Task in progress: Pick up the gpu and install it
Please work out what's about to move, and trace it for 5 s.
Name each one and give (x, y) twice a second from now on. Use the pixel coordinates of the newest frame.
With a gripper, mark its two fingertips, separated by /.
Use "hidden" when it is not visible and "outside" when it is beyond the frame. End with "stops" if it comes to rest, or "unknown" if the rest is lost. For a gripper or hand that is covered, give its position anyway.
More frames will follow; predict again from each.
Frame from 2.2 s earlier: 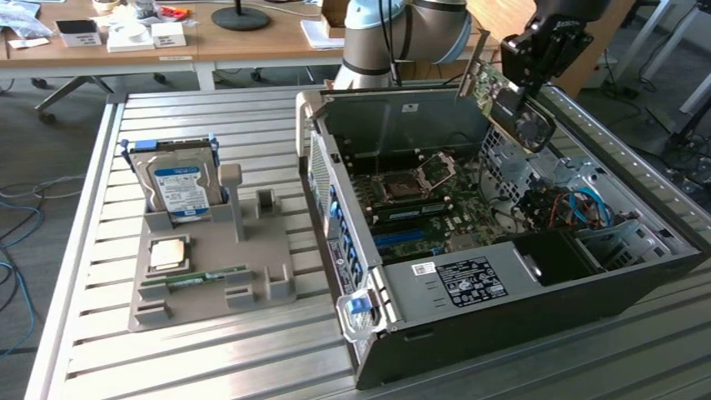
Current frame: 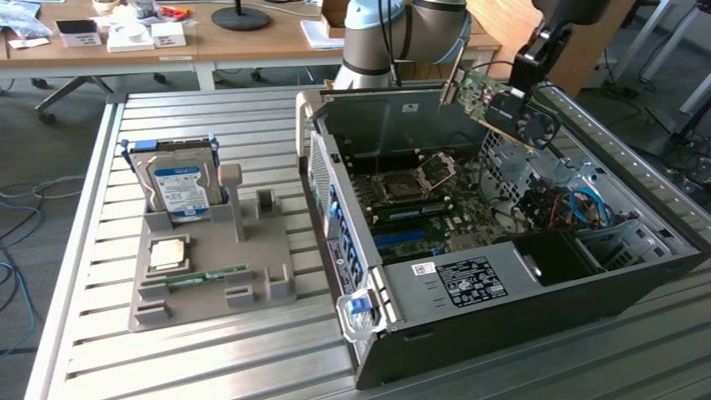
green graphics card: (507, 108) (505, 108) (504, 108) (502, 109) (501, 110) (500, 111) (498, 113) stops

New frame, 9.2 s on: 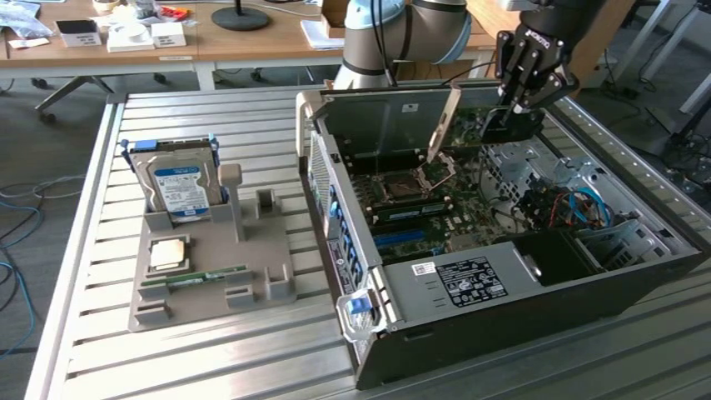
green graphics card: (489, 124) (488, 125) (487, 125) (486, 126) (485, 126) (483, 127) (481, 128) (480, 129) stops
gripper: (501, 115)/(507, 122) (500, 115)/(507, 123) (499, 115)/(506, 123) (498, 116)/(504, 123) (496, 116)/(502, 124) (494, 116)/(501, 124) (493, 117)/(499, 125) (492, 118)/(498, 126) stops

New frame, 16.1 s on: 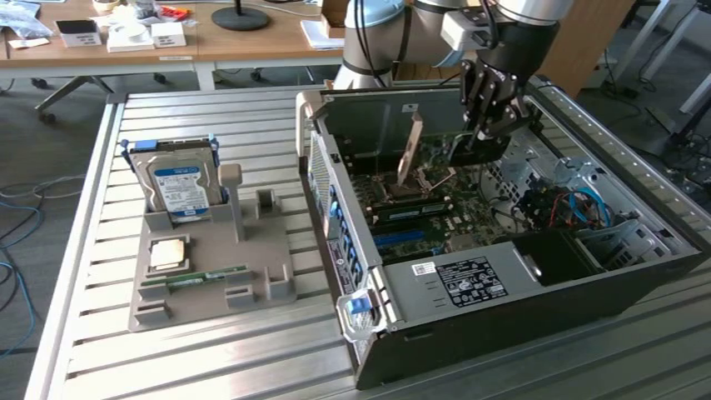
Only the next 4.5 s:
green graphics card: (455, 150) (454, 153) (453, 156) (451, 158) (450, 161) (449, 164) (448, 167) (448, 169) stops
gripper: (467, 139)/(473, 147) (466, 142)/(472, 150) (464, 145)/(470, 153) (463, 147)/(469, 155) (462, 151)/(467, 159) (462, 152)/(467, 160) (461, 156)/(466, 164) stops

